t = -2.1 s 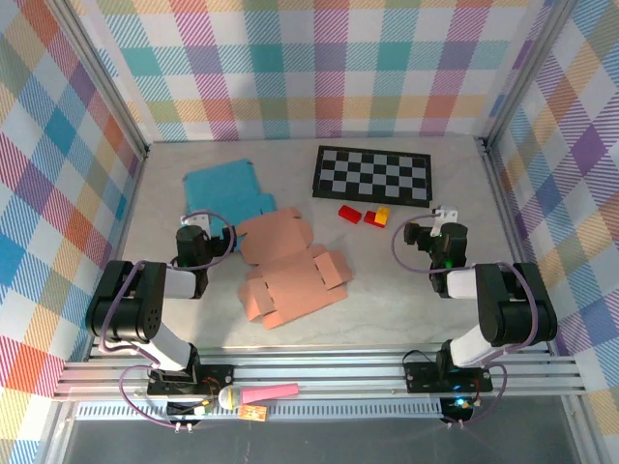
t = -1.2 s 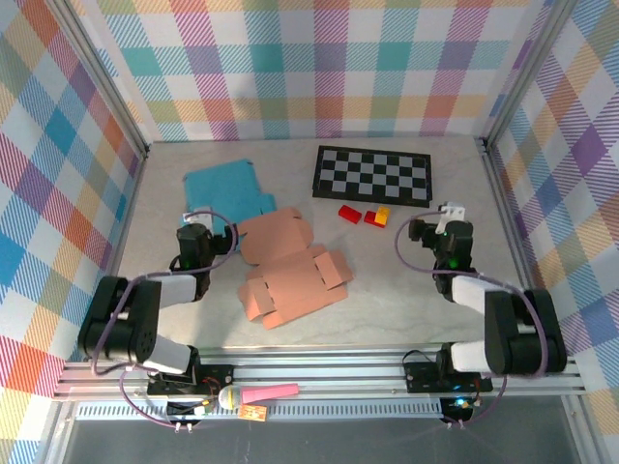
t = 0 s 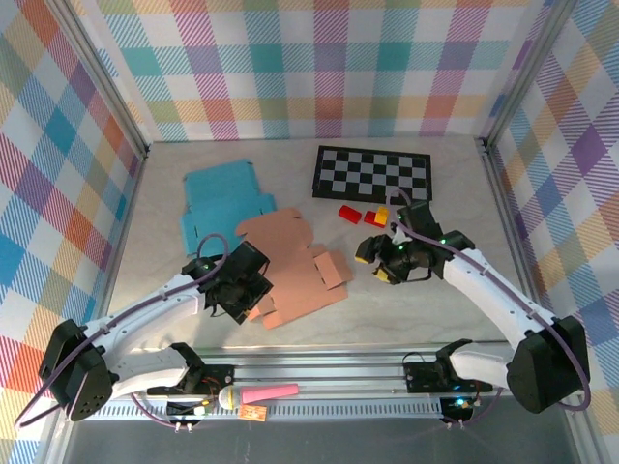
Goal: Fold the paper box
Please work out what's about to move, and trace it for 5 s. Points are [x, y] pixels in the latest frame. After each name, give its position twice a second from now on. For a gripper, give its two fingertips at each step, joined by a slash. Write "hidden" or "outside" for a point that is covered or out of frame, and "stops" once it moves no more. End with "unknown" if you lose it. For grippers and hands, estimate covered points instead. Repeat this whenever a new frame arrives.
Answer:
salmon pink paper box: [289, 268] [289, 268] [289, 268] [289, 268] [290, 268] [289, 264] [288, 262] [288, 261] [287, 260] [288, 256] [290, 250]
robot's left gripper: [247, 310]/[264, 291] [240, 288]/[255, 273] [249, 289]/[259, 279] [243, 285]/[250, 279] [247, 289]/[253, 284] [248, 288]/[253, 284] [249, 285]/[254, 281] [249, 285]/[254, 281] [249, 285]/[254, 281] [248, 285]/[254, 281] [246, 246]/[266, 240]
robot's right gripper: [357, 257]/[373, 271] [333, 269]/[345, 281] [335, 274]/[344, 286] [336, 272]/[344, 284] [337, 270]/[343, 282] [344, 261]/[347, 268] [343, 256]/[347, 265] [346, 259]/[350, 269] [342, 254]/[344, 262] [340, 249]/[340, 249] [333, 220]/[333, 221]

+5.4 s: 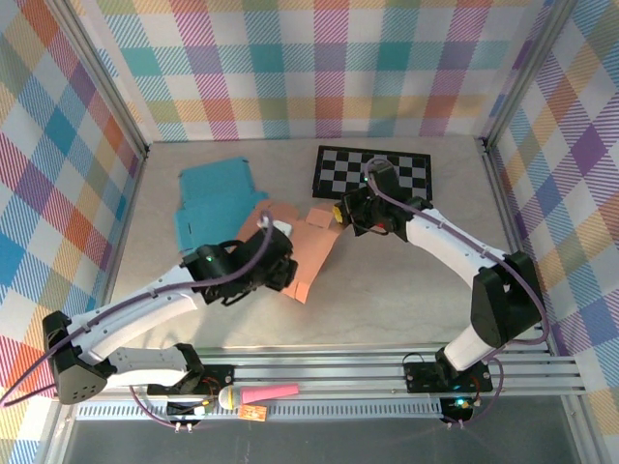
salmon pink paper box: [292, 246] [292, 247] [291, 248] [297, 244] [302, 240] [303, 239] [300, 233] [302, 221] [327, 214] [322, 232] [320, 238]
robot's left gripper: [268, 258]/[288, 266] [302, 267]/[322, 286] [303, 269]/[303, 269] [305, 252]/[305, 252] [308, 247]/[308, 247] [309, 244]/[309, 244] [304, 238]/[308, 242] [250, 186]/[282, 190] [247, 193]/[271, 186] [256, 222]/[278, 218] [258, 248]/[287, 252]
robot's right gripper: [336, 211]/[336, 212] [341, 220]/[342, 220] [345, 219]/[345, 219] [360, 182]/[370, 205] [330, 204]/[343, 225] [322, 215]/[328, 224] [325, 219]/[325, 220] [330, 190]/[330, 191] [349, 175]/[349, 176] [335, 193]/[336, 194] [323, 192]/[323, 192]

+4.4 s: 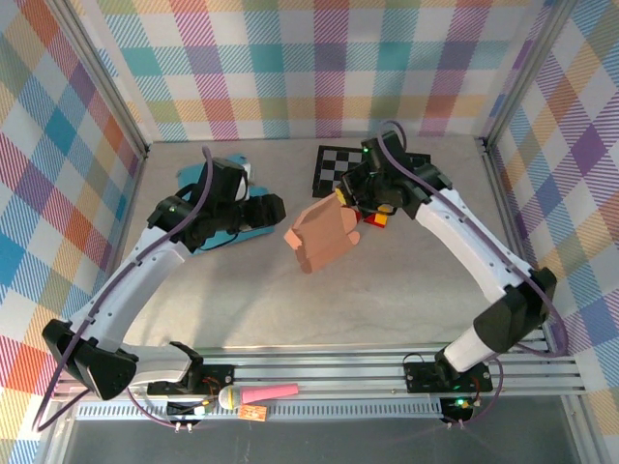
salmon pink paper box: [323, 230] [320, 238] [319, 238] [318, 239] [320, 248] [331, 253] [331, 253] [330, 251] [329, 250] [329, 254] [331, 266]
robot's left gripper: [258, 216]/[280, 210] [255, 246]/[280, 248] [260, 240]/[292, 245] [276, 242]/[276, 242] [277, 252]/[277, 252] [280, 257]/[280, 257] [281, 259]/[281, 259] [281, 259]/[281, 259] [280, 259]/[280, 259] [279, 261]/[279, 261] [243, 234]/[268, 232]
robot's right gripper: [339, 193]/[339, 194] [323, 193]/[323, 193] [322, 191]/[322, 192] [321, 192]/[321, 193] [312, 203]/[320, 215] [307, 208]/[312, 216] [305, 206]/[309, 214] [307, 203]/[309, 207] [308, 209]/[311, 214] [309, 210]/[309, 211] [314, 228]/[314, 229]

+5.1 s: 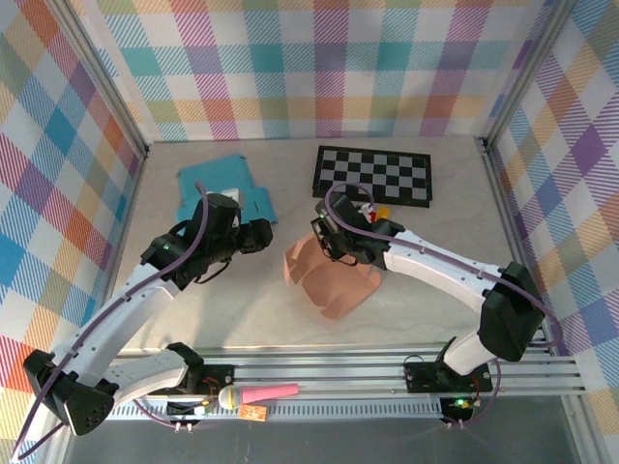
salmon pink paper box: [332, 269] [351, 264] [356, 263] [356, 261] [355, 260] [353, 258] [353, 255] [352, 254] [348, 249] stops
robot's left gripper: [242, 233]/[266, 229] [260, 255]/[273, 253] [281, 272]/[293, 273] [298, 275]/[309, 280] [304, 276]/[315, 282] [311, 269]/[320, 273] [311, 266]/[320, 270] [314, 268]/[322, 272] [311, 263]/[321, 267] [307, 263]/[317, 265] [305, 262]/[315, 263]
robot's right gripper: [320, 229]/[320, 230] [340, 234]/[340, 235] [341, 236]/[341, 237] [341, 237]/[341, 237] [337, 238]/[337, 238] [334, 235]/[334, 236] [329, 231]/[329, 231] [328, 230]/[328, 230] [325, 229]/[325, 229] [321, 230]/[322, 230] [320, 230]/[320, 230]

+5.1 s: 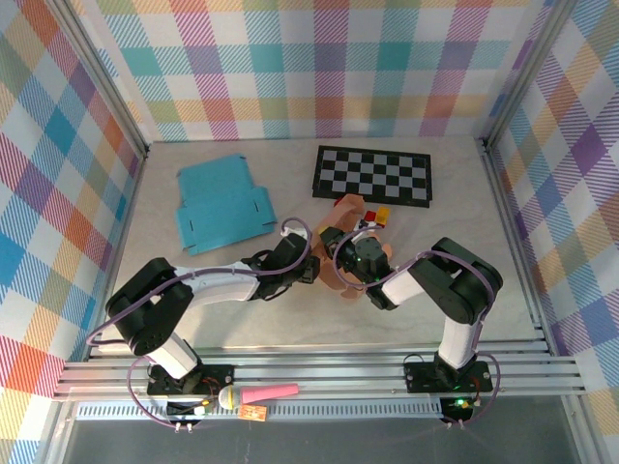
salmon pink paper box: [348, 247] [349, 247] [349, 248] [335, 258] [327, 250] [329, 240] [335, 233] stops
robot's left gripper: [305, 262]/[315, 264] [307, 261]/[313, 261] [308, 258]/[309, 257] [297, 255]/[298, 255] [289, 235]/[290, 235] [288, 232]/[288, 232] [300, 234]/[301, 234] stops
robot's right gripper: [320, 230]/[320, 230] [319, 230]/[319, 230] [319, 228]/[319, 228] [330, 211]/[337, 234] [370, 187]/[387, 210] [381, 187]/[393, 200] [370, 188]/[378, 198] [368, 186]/[375, 194] [363, 185]/[369, 193] [372, 185]/[379, 194] [377, 200]/[385, 223]

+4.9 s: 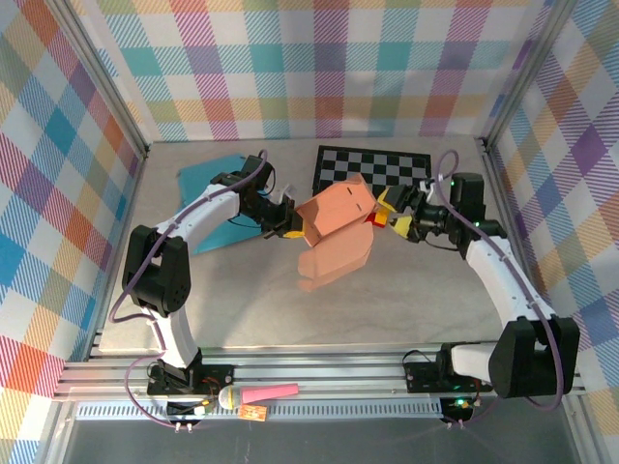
robot's right gripper: [379, 200]/[388, 221] [373, 184]/[375, 211] [363, 182]/[362, 211] [379, 174]/[384, 194] [386, 158]/[391, 166] [364, 179]/[367, 185] [354, 186]/[359, 190] [368, 177]/[376, 178] [366, 181]/[374, 185] [351, 193]/[359, 195] [345, 203]/[355, 199]

